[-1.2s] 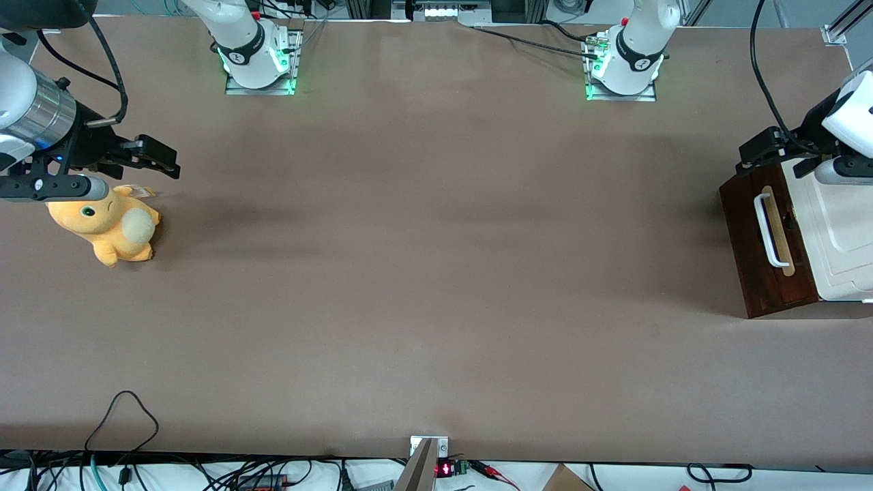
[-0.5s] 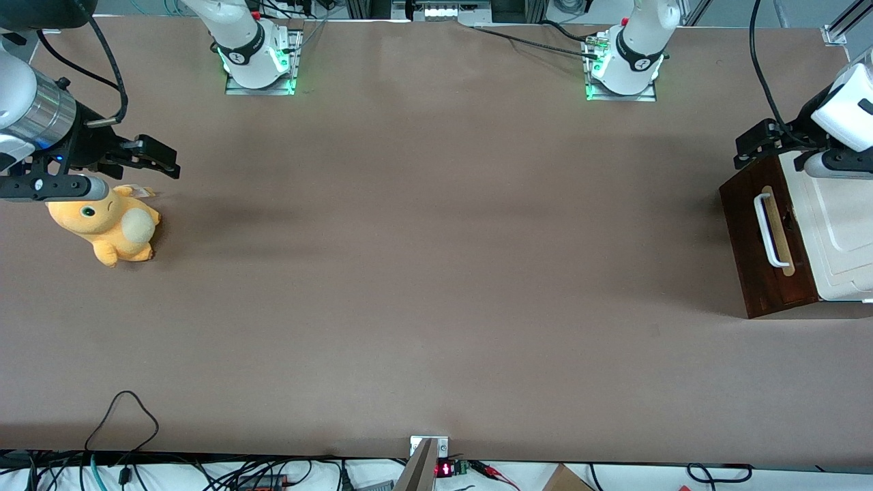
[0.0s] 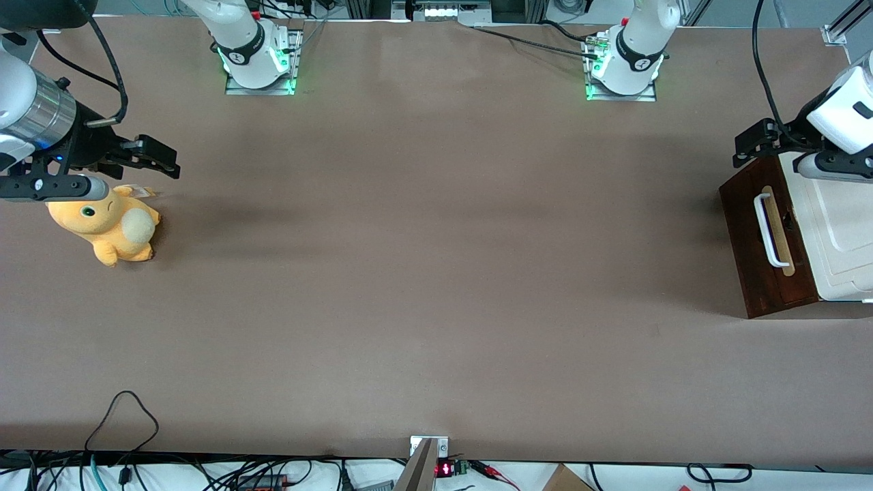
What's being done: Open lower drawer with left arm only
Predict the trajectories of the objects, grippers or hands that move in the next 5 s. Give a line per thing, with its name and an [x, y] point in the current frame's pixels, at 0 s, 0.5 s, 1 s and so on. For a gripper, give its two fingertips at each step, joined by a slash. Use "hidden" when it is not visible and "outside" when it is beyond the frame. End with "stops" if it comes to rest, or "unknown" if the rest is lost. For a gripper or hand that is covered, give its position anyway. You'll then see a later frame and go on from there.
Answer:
wooden lower drawer with white handle: [810, 230] [810, 230] [810, 230] [810, 230] [810, 230] [810, 230] [810, 230] [810, 230] [810, 230] [804, 231] [791, 232]
right gripper: [734, 162]/[737, 140] [756, 167]/[757, 150] [777, 171]/[777, 160] [781, 187]/[779, 177] [776, 206]/[774, 196] [781, 214]/[780, 206] [788, 222]/[787, 213] [784, 228]/[782, 220] [779, 229]/[777, 222] [771, 230]/[769, 224] [757, 232]/[755, 225]

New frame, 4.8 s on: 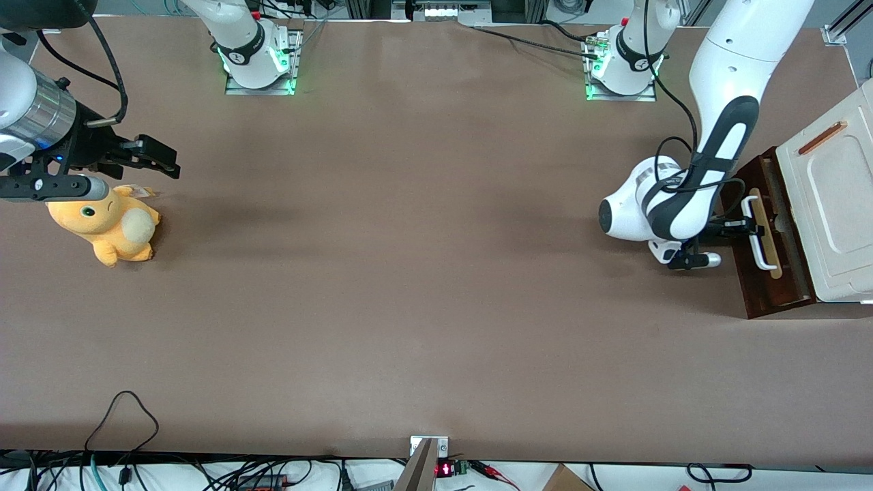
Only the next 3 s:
wooden lower drawer with white handle: [798, 232] [780, 233] stops
right gripper: [764, 232]/[762, 225] [744, 233]/[743, 225] [741, 233]/[739, 226] [739, 233]/[738, 226] [729, 240]/[726, 230] [733, 236]/[731, 225] [678, 225]/[674, 211]

